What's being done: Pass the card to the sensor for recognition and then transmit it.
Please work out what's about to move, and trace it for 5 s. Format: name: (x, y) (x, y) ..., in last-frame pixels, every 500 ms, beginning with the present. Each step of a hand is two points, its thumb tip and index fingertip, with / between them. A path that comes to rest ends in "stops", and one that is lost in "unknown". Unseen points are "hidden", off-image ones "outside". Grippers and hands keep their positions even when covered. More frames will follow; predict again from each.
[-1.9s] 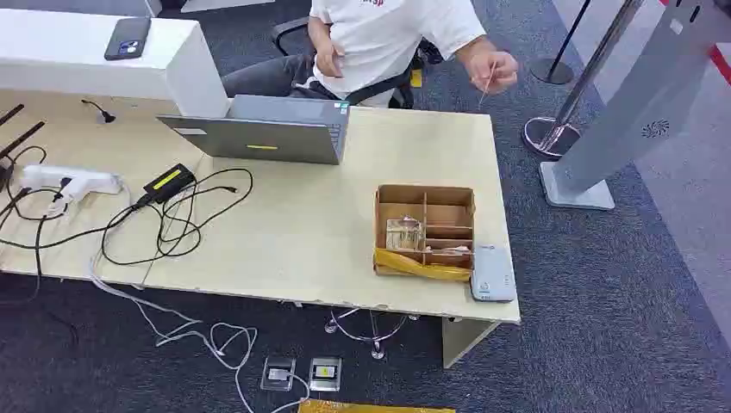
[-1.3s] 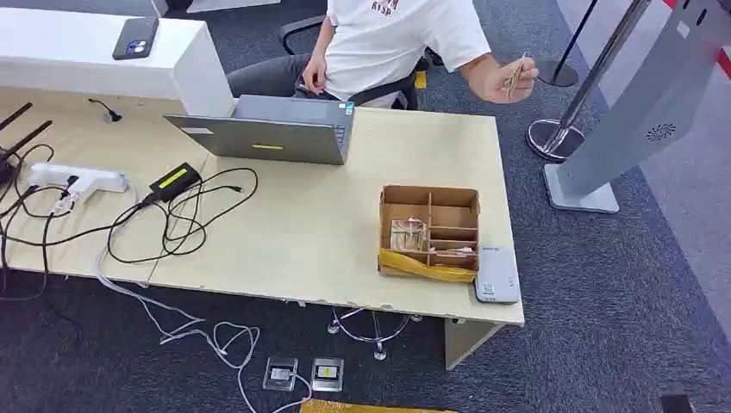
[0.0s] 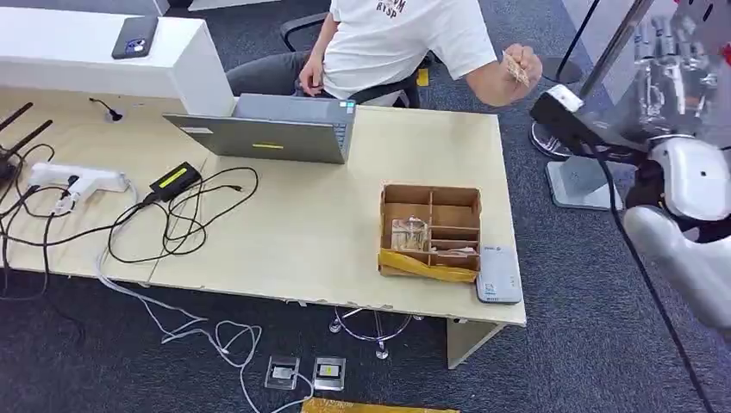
yellow patterned card: (515, 68) (500, 111) hidden hidden (499, 171) (526, 222) (524, 235) (518, 255) (514, 267) (514, 269) (523, 212)
robot hand: (596, 105)/(640, 24) (497, 125)/(521, 63) (491, 141)/(503, 94) (488, 146)/(503, 99) (495, 161)/(509, 121) (531, 207)/(536, 198) (523, 228)/(530, 215) (511, 252)/(520, 238) (505, 265)/(514, 251) (505, 267)/(514, 252) (529, 201)/(533, 186)
human hand on the left: (319, 83)/(314, 95) (315, 83)/(312, 94) (313, 83)/(311, 93) (308, 81)/(308, 91) stops
human hand on the right: (507, 66)/(514, 51) (489, 102)/(501, 103) (475, 136)/(487, 139) (456, 152)/(467, 159) (440, 166)/(450, 177) (437, 173)/(443, 181) (436, 176)/(441, 183) (435, 177)/(440, 184) (434, 177)/(440, 185) (434, 177)/(440, 184) (460, 161)/(463, 172)

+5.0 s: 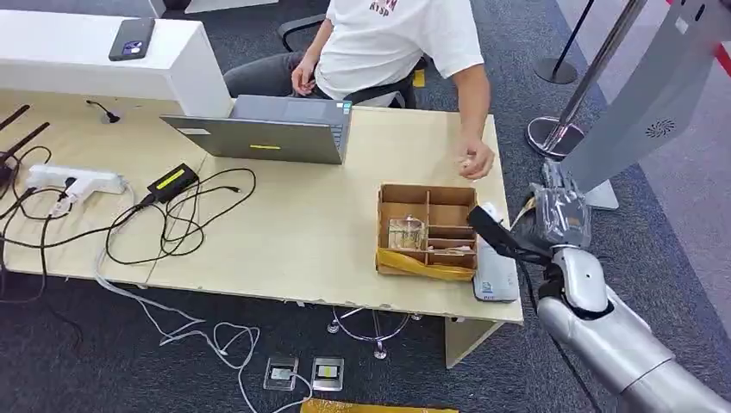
yellow patterned card: (523, 212) (501, 121) hidden (399, 149) (386, 147) stops
robot hand: (529, 201)/(533, 186) (495, 115)/(500, 99) (449, 131)/(453, 100) (477, 139)/(483, 84) (498, 177)/(493, 121) (490, 237)/(484, 182) (454, 254)/(456, 193) (427, 270)/(428, 206) (435, 273)/(438, 211) (441, 271)/(445, 218) (444, 260)/(446, 226)
human hand on the right: (460, 161)/(463, 172) (476, 126)/(480, 147) (444, 121)/(448, 141) (411, 136)/(412, 150) (391, 139)/(389, 151) (386, 147)/(386, 157) stops

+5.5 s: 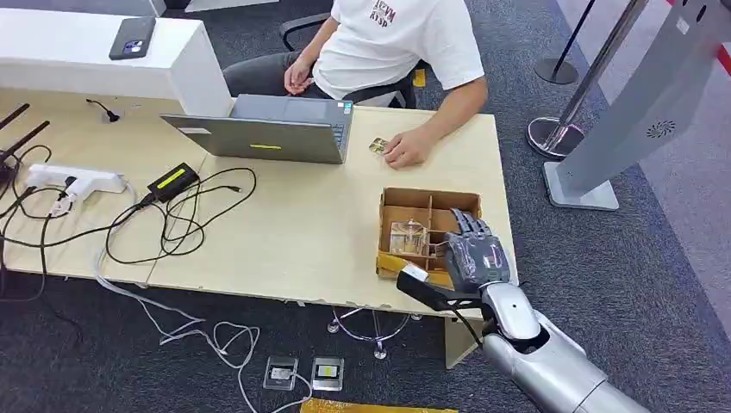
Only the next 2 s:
thin pale card: (447, 243) (456, 224) (481, 139) hidden hidden
robot hand: (448, 250)/(448, 234) (461, 226)/(461, 210) (488, 137)/(488, 120) (483, 126)/(486, 105) (469, 137)/(477, 113)
human hand on the right: (386, 147)/(386, 157) (391, 144)/(390, 155) (447, 133)/(455, 147) (455, 137)/(467, 149) (449, 145)/(462, 154)

